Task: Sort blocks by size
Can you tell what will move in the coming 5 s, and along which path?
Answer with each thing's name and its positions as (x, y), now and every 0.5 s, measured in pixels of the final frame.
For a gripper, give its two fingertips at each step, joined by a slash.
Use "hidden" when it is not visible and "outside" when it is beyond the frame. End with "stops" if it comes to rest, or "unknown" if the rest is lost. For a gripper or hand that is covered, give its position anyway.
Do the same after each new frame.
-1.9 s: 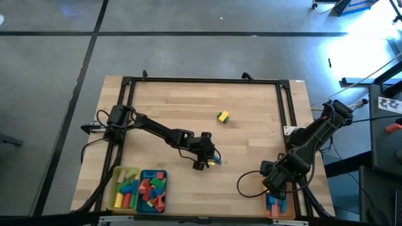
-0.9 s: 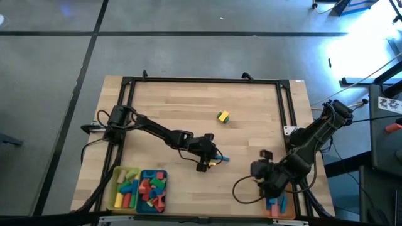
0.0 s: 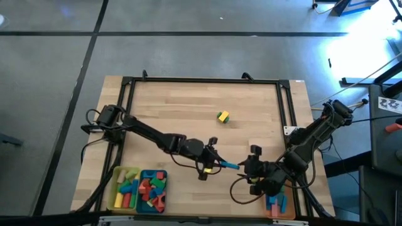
long blue block: (230, 165) (232, 164) hidden hidden hidden hidden (276, 185) stops
robot's left gripper: (226, 164)/(226, 166) (228, 163)/(227, 166) (228, 164)/(227, 168) (228, 162)/(226, 168) (227, 162)/(225, 168) (220, 153)/(219, 160) (213, 143)/(212, 149) (207, 141)/(207, 147) (201, 132)/(201, 138) stops
robot's right gripper: (238, 173)/(238, 164) (235, 171)/(235, 163) (235, 171)/(235, 168) (275, 185)/(276, 182) (279, 188)/(280, 184) (274, 174)/(274, 170) (245, 144)/(244, 140) (229, 118)/(229, 114) (226, 109)/(226, 106) (225, 110)/(225, 107) (222, 118)/(221, 115)

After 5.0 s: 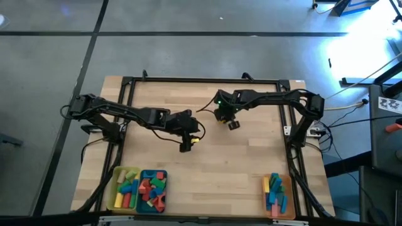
yellow arch block: (224, 116) (224, 116) hidden hidden hidden hidden hidden hidden hidden (173, 174) (162, 183)
robot's left gripper: (200, 132)/(200, 137) (200, 132)/(200, 137) (200, 132)/(200, 137) (200, 132)/(200, 137) (199, 132)/(199, 137) (199, 132)/(199, 137) (198, 131)/(198, 137) (185, 126)/(185, 132) (168, 124)/(169, 129) (166, 129)/(168, 134) (170, 128)/(171, 133)
robot's right gripper: (222, 118)/(221, 115) (217, 113)/(216, 110) (223, 118)/(219, 110) (224, 123)/(219, 116) (223, 122)/(217, 116) (223, 124)/(218, 117) (222, 122)/(219, 119) (217, 122)/(213, 119) (187, 147)/(183, 143) (171, 180)/(168, 175) (161, 187)/(157, 181)

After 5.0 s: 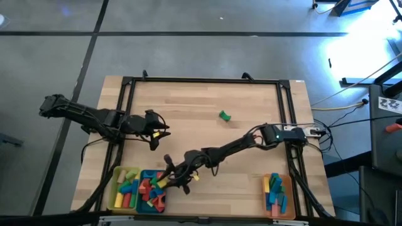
robot's left gripper: (170, 128)/(171, 133) (170, 128)/(171, 133) (165, 129)/(166, 134) (160, 133)/(159, 139) (150, 122)/(149, 128) (155, 125)/(155, 131) (157, 118)/(158, 124) stops
robot's right gripper: (161, 187)/(157, 181) (161, 187)/(156, 180) (161, 178)/(158, 170) (195, 140)/(194, 132) (215, 117)/(216, 110) (215, 111)/(217, 104) (218, 107)/(221, 102) (216, 109)/(220, 103) (215, 114)/(220, 107) (217, 115)/(222, 107) (219, 116)/(224, 108)

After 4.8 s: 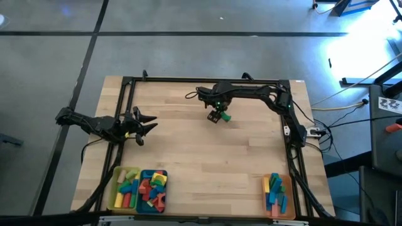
green notched block: (225, 116) (225, 117) (225, 118) (225, 119) (225, 119) (223, 122) (194, 137) (165, 153) (160, 167) (156, 181) (155, 180)
robot's right gripper: (219, 116)/(224, 108) (219, 116)/(224, 108) (219, 117)/(224, 109) (219, 120)/(221, 116) (219, 120)/(222, 115) (217, 123)/(220, 120) (185, 134)/(187, 134) (159, 150)/(159, 145) (155, 177)/(153, 171) (153, 185)/(152, 179) (152, 185)/(151, 176)

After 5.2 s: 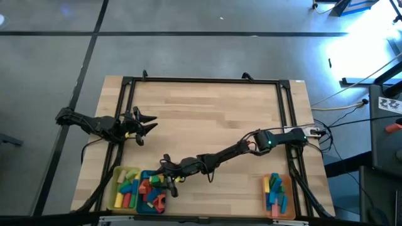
robot's left gripper: (157, 118)/(158, 124) (157, 118)/(158, 123) (157, 118)/(158, 123) (157, 118)/(158, 123) (157, 118)/(158, 124) (157, 118)/(158, 123) (157, 118)/(158, 123) (157, 118)/(158, 124) (154, 110)/(157, 115) stops
robot's right gripper: (152, 186)/(151, 176) (152, 183)/(149, 172) (163, 164)/(161, 154) (199, 141)/(199, 130) (230, 125)/(234, 117) (246, 127)/(248, 119) (255, 126)/(257, 118) (255, 126)/(258, 118) (256, 127)/(258, 119) (255, 135)/(254, 126) (258, 139)/(255, 129)

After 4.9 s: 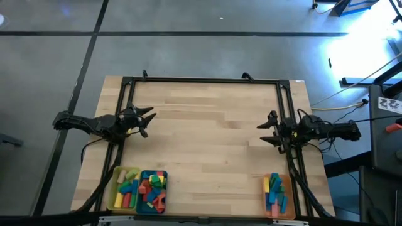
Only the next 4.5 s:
robot's left gripper: (154, 109)/(156, 113) (154, 109)/(156, 113) (156, 113)/(158, 118) (159, 126)/(159, 132) (159, 119)/(160, 125) (159, 115)/(160, 120) stops

